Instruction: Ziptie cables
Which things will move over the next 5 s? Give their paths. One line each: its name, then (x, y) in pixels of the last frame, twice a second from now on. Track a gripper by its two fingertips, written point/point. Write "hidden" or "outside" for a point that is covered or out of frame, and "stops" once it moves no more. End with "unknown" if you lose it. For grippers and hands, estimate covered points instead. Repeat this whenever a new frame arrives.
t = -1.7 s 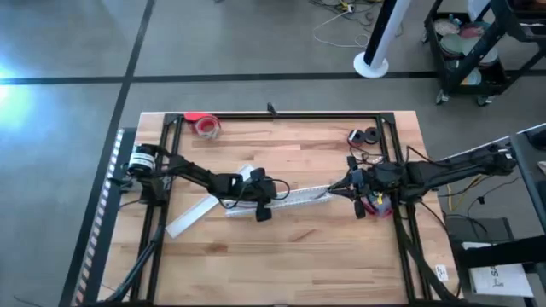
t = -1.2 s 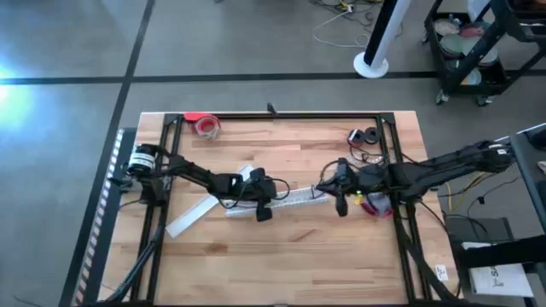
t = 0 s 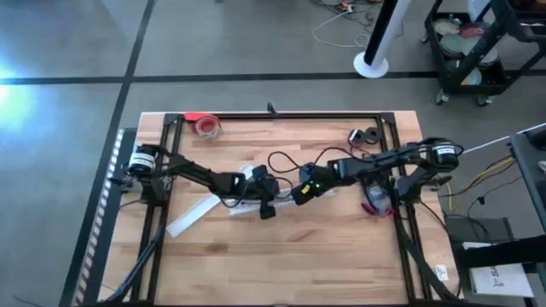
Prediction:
thin red and black wire bundle: (290, 196) (291, 195) (291, 193) (291, 193) (292, 193) (292, 193) (292, 193) (294, 192) (297, 191) (299, 191) (302, 191)
right gripper: (292, 192)/(293, 194) (291, 190)/(293, 193) (291, 189)/(293, 191) (291, 187)/(293, 190) (290, 189)/(292, 191) (289, 190)/(291, 193) (289, 190)/(291, 193) (293, 190)/(294, 192) (297, 188)/(298, 191) (297, 183)/(299, 186) (298, 182)/(301, 185)

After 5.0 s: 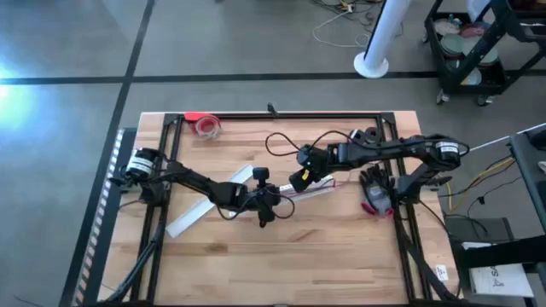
right gripper: (298, 182)/(301, 185) (303, 187)/(306, 191) (304, 190)/(308, 195) (302, 193)/(306, 196) (300, 194)/(304, 197) (299, 194)/(303, 197) (294, 187)/(297, 190) (287, 181)/(291, 184) (283, 182)/(287, 185) (279, 185)/(283, 188) (278, 182)/(281, 187)

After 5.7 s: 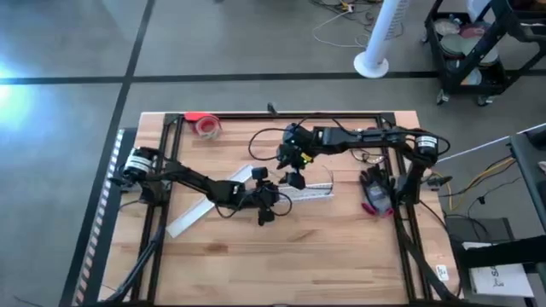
left gripper: (268, 192)/(270, 203) (264, 180)/(265, 191) (251, 200)/(253, 206) (251, 208)/(252, 218) (254, 202)/(254, 214) (256, 185)/(256, 198) (255, 182)/(257, 190) (255, 181)/(257, 188) (254, 182)/(255, 192) (253, 183)/(254, 195) (247, 178)/(250, 193)
right gripper: (276, 169)/(279, 182) (285, 170)/(288, 184) (282, 200)/(287, 211) (277, 214)/(282, 227) (259, 205)/(263, 222) (251, 194)/(253, 217) (253, 186)/(255, 204) (254, 187)/(255, 201) (262, 176)/(260, 193) (269, 166)/(265, 185) (274, 168)/(269, 186)

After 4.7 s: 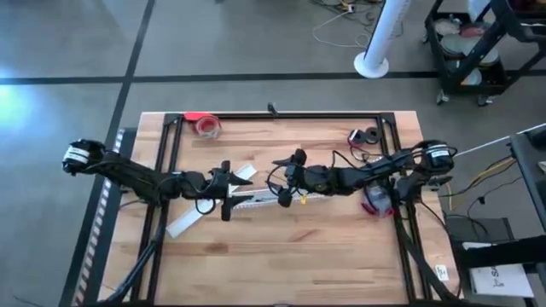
white duct cover strip: (211, 200) (211, 200) (211, 200) (211, 200) (210, 200) (212, 185) (227, 173) (238, 167) (242, 163) (247, 162) (250, 168)
left gripper: (253, 183)/(253, 196) (237, 180)/(243, 194) (213, 184)/(224, 196) (210, 193)/(217, 200) (209, 193)/(216, 201) (211, 178)/(218, 185) (223, 170)/(227, 176) (229, 170)/(231, 175) (223, 170)/(228, 178) (229, 169)/(235, 177) (230, 172)/(235, 182)
right gripper: (272, 162)/(267, 182) (273, 172)/(269, 191) (271, 182)/(270, 202) (272, 187)/(271, 207) (271, 182)/(270, 200) (264, 190)/(264, 207) (259, 185)/(258, 203) (260, 178)/(260, 196) (262, 181)/(262, 198) (263, 182)/(263, 200) (266, 173)/(264, 188)

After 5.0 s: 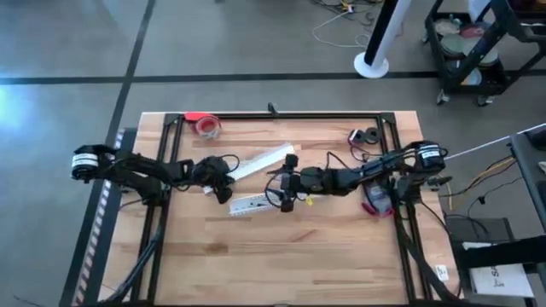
white duct cover strip: (250, 168) (255, 174) (261, 176) (273, 178) (281, 178) (284, 184) (286, 185) (286, 187) stops
left gripper: (230, 172)/(235, 182) (232, 176)/(238, 183) (235, 177)/(239, 183) (240, 173)/(241, 181) (244, 174)/(243, 188) (247, 174)/(244, 195) (250, 171)/(248, 191) (249, 172)/(248, 191) (246, 175)/(246, 192) (243, 177)/(245, 194) (244, 180)/(245, 196)
right gripper: (266, 173)/(264, 188) (263, 169)/(264, 183) (261, 170)/(264, 181) (271, 175)/(274, 182) (282, 175)/(283, 181) (286, 179)/(285, 186) (288, 181)/(286, 188) (288, 182)/(286, 190) (288, 184)/(286, 191) (288, 185)/(286, 193) (278, 187)/(278, 195)

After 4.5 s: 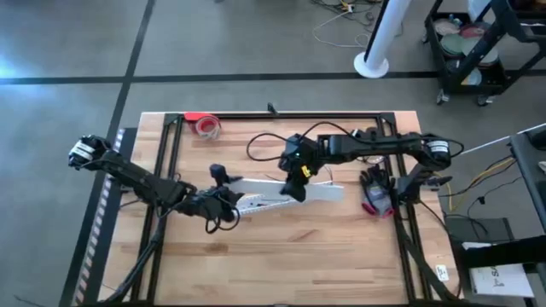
white slotted cable duct: (281, 199) (281, 199) (281, 199) (281, 199) (281, 199) (280, 199) (277, 200) (271, 203) (265, 205) (264, 206) (270, 203)
white duct cover strip: (286, 190) (287, 190) (289, 190) (290, 190) (289, 191) (290, 192) (299, 192) (314, 195) (329, 198) (340, 195) (343, 189)
thin red and black wire bundle: (293, 194) (293, 194) (293, 194) (293, 194) (293, 194) (293, 194) (290, 195) (285, 198) (279, 200) (278, 201) (283, 199)
left gripper: (243, 177)/(245, 194) (244, 180)/(245, 196) (244, 182)/(246, 199) (245, 183)/(247, 201) (244, 184)/(246, 202) (238, 187)/(239, 206) (227, 193)/(226, 212) (222, 197)/(221, 214) (216, 202)/(215, 216) (227, 204)/(227, 215) (253, 202)/(254, 213)
right gripper: (288, 185)/(286, 193) (278, 187)/(278, 195) (268, 188)/(269, 198) (260, 190)/(263, 200) (260, 191)/(263, 201) (263, 191)/(266, 202) (273, 190)/(275, 201) (286, 193)/(288, 204) (300, 195)/(301, 206) (309, 189)/(309, 200) (311, 180)/(311, 192)

